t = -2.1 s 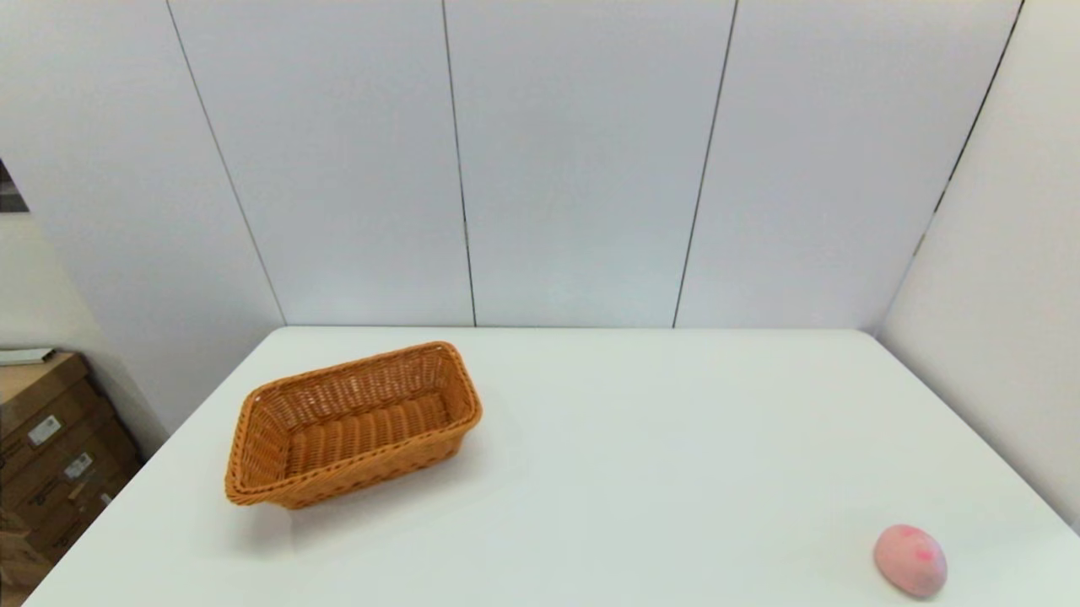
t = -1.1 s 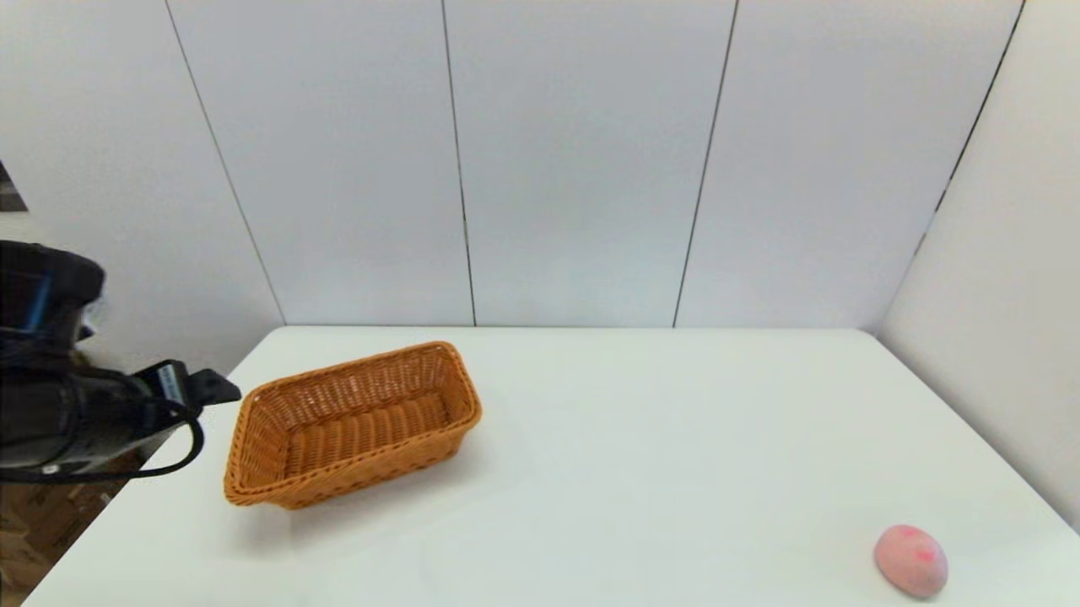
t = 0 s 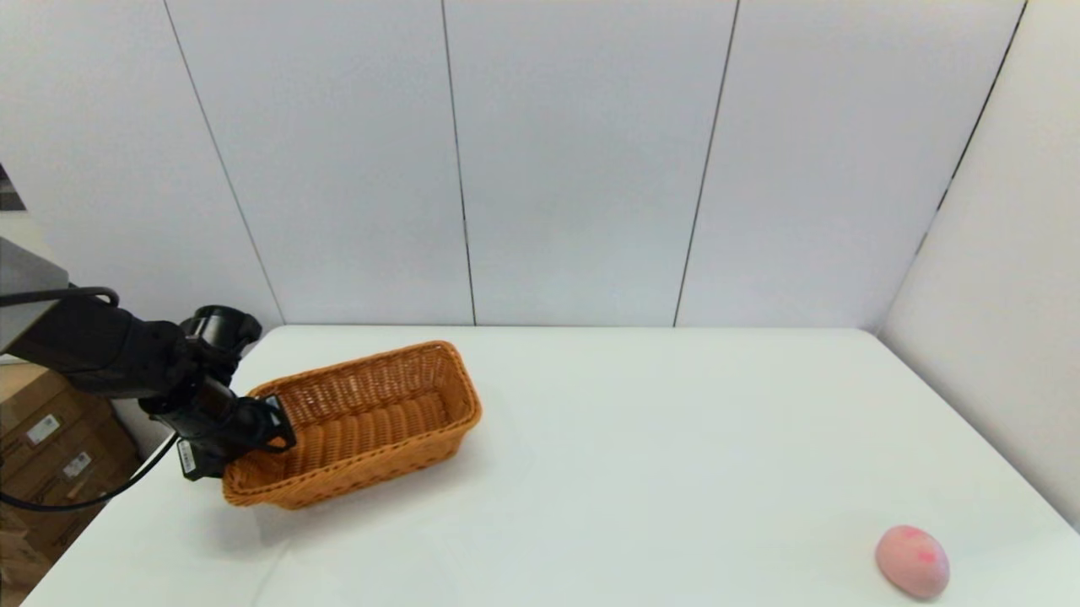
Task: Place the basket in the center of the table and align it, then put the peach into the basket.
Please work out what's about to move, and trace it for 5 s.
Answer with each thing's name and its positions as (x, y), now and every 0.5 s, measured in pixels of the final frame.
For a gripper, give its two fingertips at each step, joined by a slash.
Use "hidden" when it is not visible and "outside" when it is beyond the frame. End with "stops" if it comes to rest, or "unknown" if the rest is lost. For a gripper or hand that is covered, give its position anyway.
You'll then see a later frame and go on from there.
brown wicker basket: (353, 425) (360, 423) (373, 427) (385, 424) (426, 373) (532, 413) (577, 479) (584, 492) stops
robot's left gripper: (237, 478)/(290, 448) (263, 469)/(281, 459) (283, 463)/(299, 452) (298, 443)/(310, 433) (338, 423)/(346, 416) (429, 445)/(438, 441) (465, 492)/(474, 490) (437, 487)/(484, 478) (321, 418)/(388, 401) (123, 455)/(229, 431) outside

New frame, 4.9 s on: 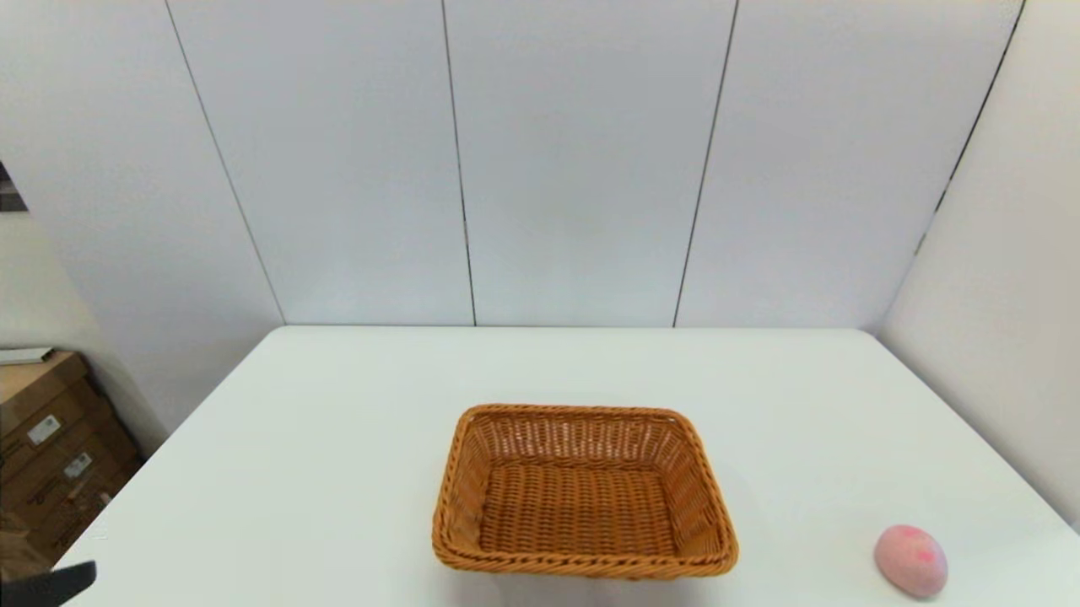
pink peach: (911, 561) (911, 561) (911, 561) (911, 561) (911, 561) (911, 561) (912, 561) (914, 561) (910, 547) (888, 487) (815, 438)
robot's left gripper: outside/(80, 584) outside outside outside outside stops
robot's right gripper: outside outside outside outside outside (972, 495)/outside (900, 533)/(1009, 541) (886, 567)/(950, 574) (920, 566)/(925, 566) (900, 495)/(904, 496) (814, 444)/(819, 444)

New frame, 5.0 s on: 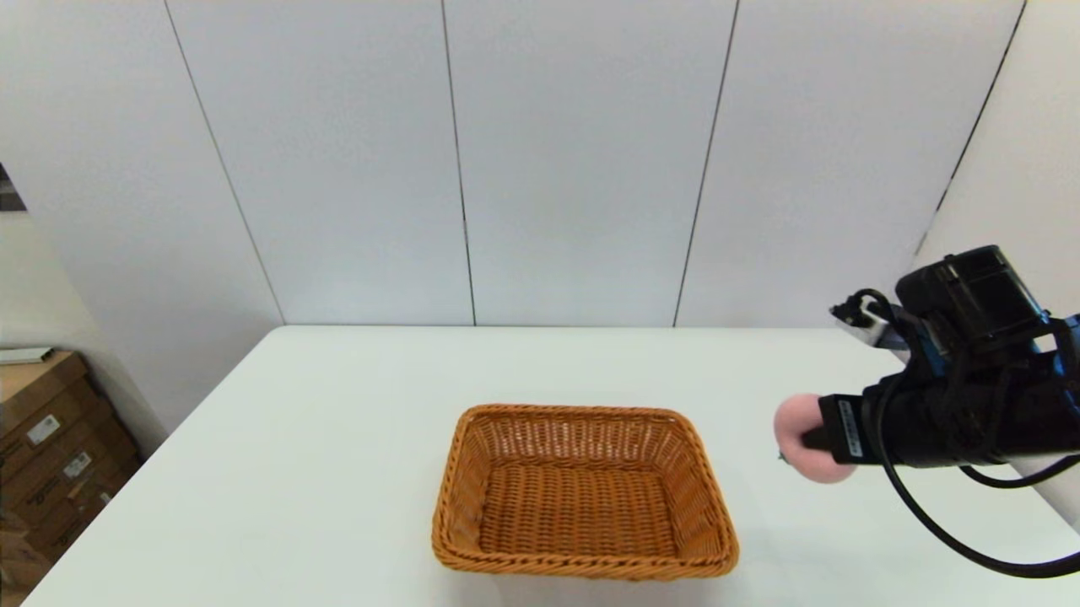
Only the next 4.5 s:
pink peach: (815, 438) (701, 439) (641, 455) (613, 494) (604, 501) stops
robot's right gripper: (814, 444)/(819, 444) (697, 444)/(700, 443) (623, 461)/(651, 453) (618, 450)/(675, 441) (765, 386)/(836, 399) (847, 386)/(929, 400) (880, 407)/(967, 416) outside outside outside

